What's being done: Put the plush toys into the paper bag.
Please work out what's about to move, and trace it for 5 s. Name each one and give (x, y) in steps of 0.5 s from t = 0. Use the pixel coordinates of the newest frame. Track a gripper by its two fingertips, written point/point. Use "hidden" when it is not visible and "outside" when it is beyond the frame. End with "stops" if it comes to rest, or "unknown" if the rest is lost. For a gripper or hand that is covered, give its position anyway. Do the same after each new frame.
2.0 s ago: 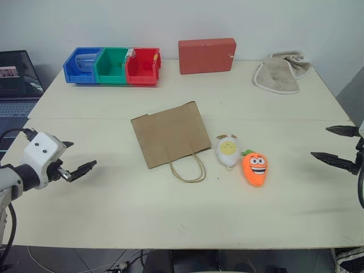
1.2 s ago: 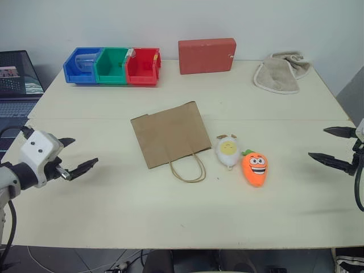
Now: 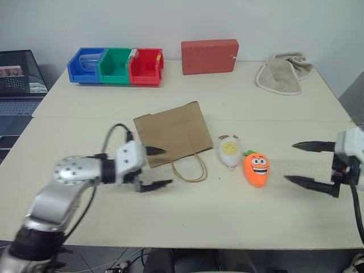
brown paper bag: (173, 135) (174, 135) (174, 135) (175, 131) (177, 127) (177, 127) (174, 122) (175, 122) (176, 122) stops
left gripper: (166, 151)/(173, 181) (189, 163)/(193, 186) (190, 170)/(192, 176) (193, 144)/(194, 146) (195, 130)/(195, 132) (189, 109)/(189, 111) (179, 70)/(180, 72) (180, 97)/(181, 99) (183, 110)/(184, 112) (186, 113)/(187, 116) (184, 114)/(185, 116)
right gripper: (292, 146)/(284, 176) (273, 155)/(266, 187) (264, 158)/(256, 189) (224, 159)/(219, 176) (183, 143)/(181, 147) (187, 145)/(185, 149) (185, 146)/(183, 150) (186, 140)/(184, 145) (206, 135)/(203, 146) (231, 141)/(227, 156) (232, 150)/(230, 155)

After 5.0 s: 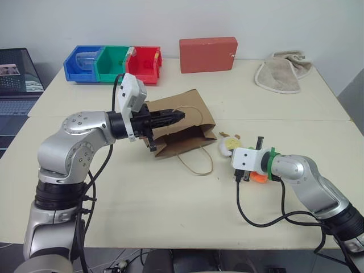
white egg plush toy: (230, 148) (207, 146) (196, 125) (195, 127) (191, 128) (191, 129) (191, 130) (190, 129) (188, 127) (188, 129) (187, 131)
orange carrot plush toy: (256, 167) (253, 167) (253, 167) (255, 168) (257, 169) (257, 163) (246, 157) (205, 137) (175, 125) (169, 130) (163, 134)
left gripper: (184, 114)/(185, 116) (189, 106)/(189, 109) (189, 103)/(190, 105) (190, 100)/(191, 102) (189, 97)/(190, 99) (189, 97)/(189, 99) (189, 97)/(189, 99) (190, 93)/(191, 95) stops
right gripper: (232, 150)/(230, 155) (213, 146)/(212, 152) (194, 123)/(193, 130) (211, 129)/(208, 150) (241, 148)/(237, 176) (253, 155)/(251, 170) (248, 156)/(249, 164) (206, 134)/(206, 143) (183, 119)/(181, 131) (202, 124)/(197, 147) (224, 135)/(214, 163)

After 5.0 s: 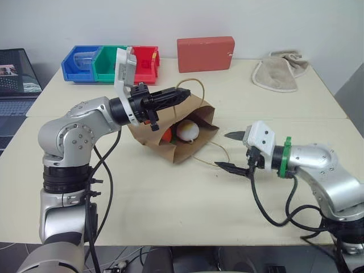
brown paper bag: (174, 126) (176, 126) (179, 125) (193, 125) (193, 122) (195, 122) (198, 125) (200, 125) (201, 125) (205, 127) (218, 140)
orange carrot plush toy: (163, 134) (165, 135) (167, 131) (181, 126) hidden hidden hidden (185, 134) (186, 134) hidden hidden
left gripper: (189, 91)/(191, 93) (189, 95)/(189, 97) (184, 82)/(185, 85) (187, 78)/(188, 80) (158, 67)/(170, 80) (159, 114)/(170, 128) (163, 121)/(173, 137) (166, 123)/(176, 143) (172, 124)/(188, 142) (181, 130)/(183, 132) (190, 135)/(192, 137)
right gripper: (224, 135)/(214, 163) (224, 141)/(213, 154) (224, 144)/(224, 146) (235, 116)/(234, 119) (259, 67)/(239, 80) (245, 113)/(236, 144) (240, 123)/(234, 155) (236, 130)/(231, 162) (230, 132)/(225, 165) (233, 131)/(224, 164) (263, 135)/(252, 168)

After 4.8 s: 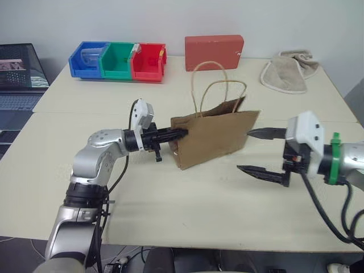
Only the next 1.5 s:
brown paper bag: (212, 133) (226, 150) stops
left gripper: (187, 131)/(188, 133) (196, 141)/(198, 143) (163, 134)/(169, 149) (135, 134)/(143, 155)
right gripper: (246, 133)/(237, 166) (288, 139)/(274, 172) (293, 129)/(281, 163) (303, 126)/(294, 160)

